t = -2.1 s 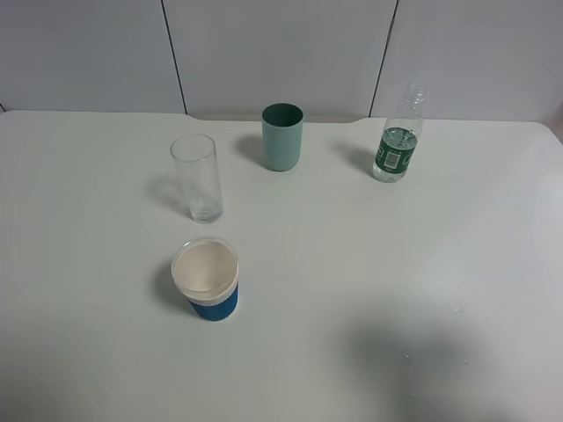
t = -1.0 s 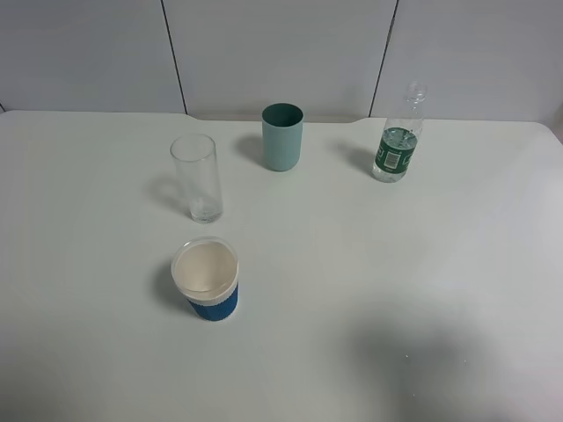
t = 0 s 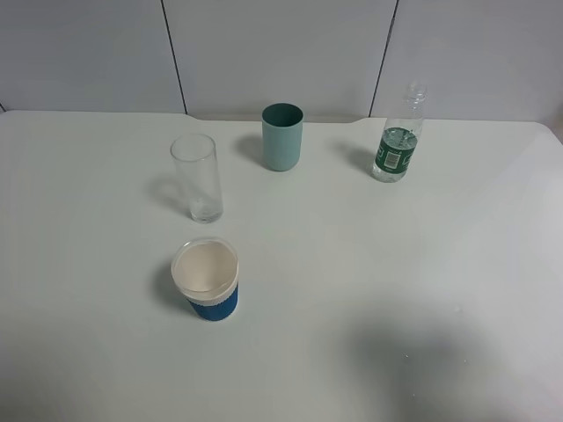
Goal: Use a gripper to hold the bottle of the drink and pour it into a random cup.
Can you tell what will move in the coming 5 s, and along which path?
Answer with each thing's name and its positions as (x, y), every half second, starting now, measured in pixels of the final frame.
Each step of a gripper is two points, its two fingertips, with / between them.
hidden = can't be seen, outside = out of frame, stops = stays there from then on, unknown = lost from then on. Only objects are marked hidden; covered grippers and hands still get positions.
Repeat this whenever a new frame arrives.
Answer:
black robot gripper: outside outside outside outside outside (516, 171)/(519, 155) (485, 171)/(486, 157) (442, 187)/(442, 174) (409, 195)/(409, 184) (391, 190)/(390, 180) (394, 189)/(391, 172)

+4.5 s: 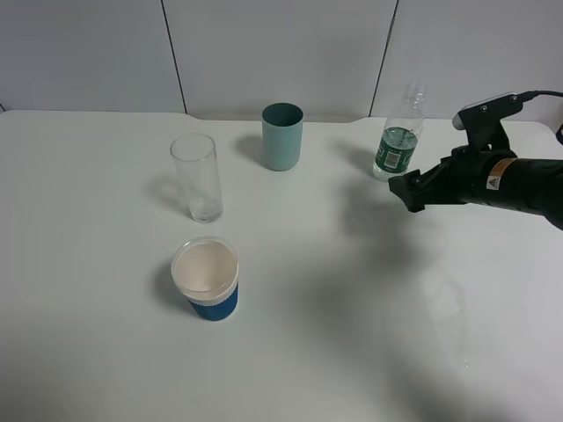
clear plastic bottle with green label: (399, 136) (399, 136) (399, 136) (399, 136) (400, 135) (401, 133) (401, 133) (400, 134) (401, 133) (400, 130) (392, 116)
black robot gripper: (391, 190)/(390, 179) (394, 189)/(391, 172) (397, 189)/(392, 164) (396, 185)/(394, 158) (387, 173)/(394, 148) (378, 162)/(390, 138) (375, 160)/(388, 138) (377, 160)/(392, 141) (377, 159)/(392, 141) (377, 155)/(392, 138) (368, 138)/(387, 124)

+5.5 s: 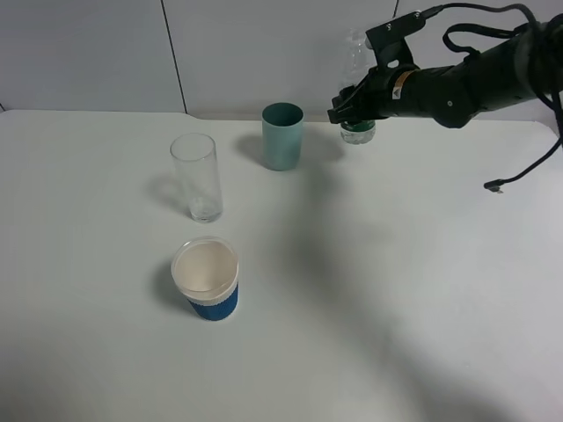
clear plastic bottle with green label: (356, 91) (360, 104) (356, 102) (353, 100) (349, 98) (345, 98) (342, 97) (341, 95) (342, 92) (343, 90) (344, 87)
black robot gripper: (335, 113)/(357, 98) (341, 127)/(364, 112) (341, 124)/(363, 107) (340, 120)/(362, 102) (339, 117)/(361, 98) (337, 118)/(358, 96) (335, 117)/(354, 93) (336, 115)/(353, 87) (339, 112)/(353, 84) (341, 110)/(354, 80) (344, 108)/(354, 76)

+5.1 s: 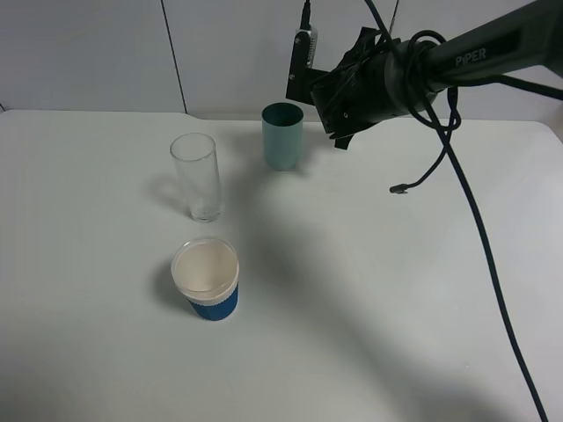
black robot gripper: (345, 107)/(355, 76) (346, 105)/(354, 72) (347, 103)/(352, 70) (348, 101)/(352, 68) (348, 100)/(350, 67) stops

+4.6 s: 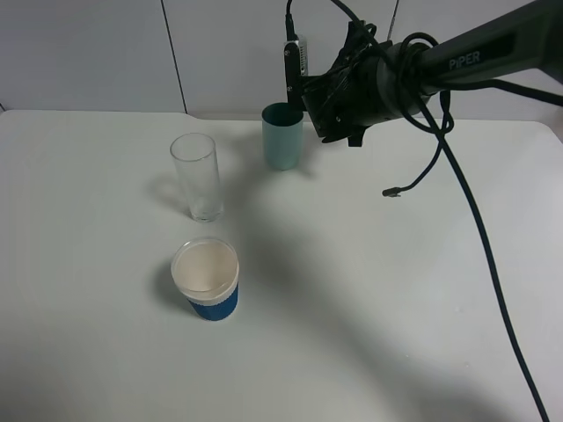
black robot gripper: (351, 97)/(349, 63) (351, 97)/(349, 63) (351, 96)/(349, 63) (352, 95)/(349, 62) (353, 94)/(348, 61) (354, 93)/(348, 59) (354, 91)/(347, 58) (355, 90)/(347, 57) (356, 89)/(348, 55) stops

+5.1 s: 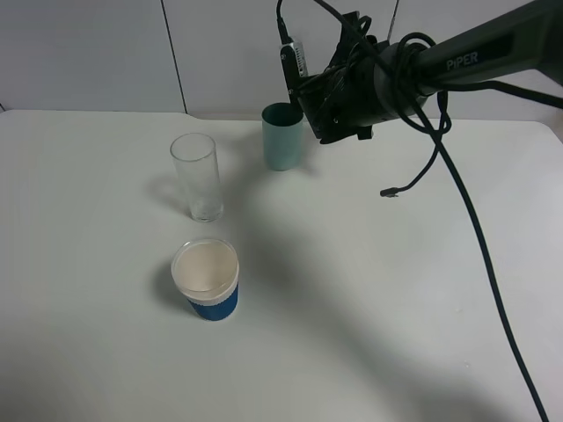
clear plastic bottle with green label: (343, 72) (343, 71) (343, 70) (343, 69) (343, 68) (342, 67) (342, 66) (343, 67) (345, 81) (353, 94) (361, 102)
black robot gripper: (357, 86)/(347, 54) (358, 84)/(346, 52) (359, 83)/(345, 51) (360, 81)/(344, 49) (361, 80)/(344, 48) (361, 79)/(343, 48) (362, 77)/(342, 47) (360, 80)/(344, 48) (350, 99)/(355, 69) (348, 115)/(370, 90) (353, 123)/(379, 104)

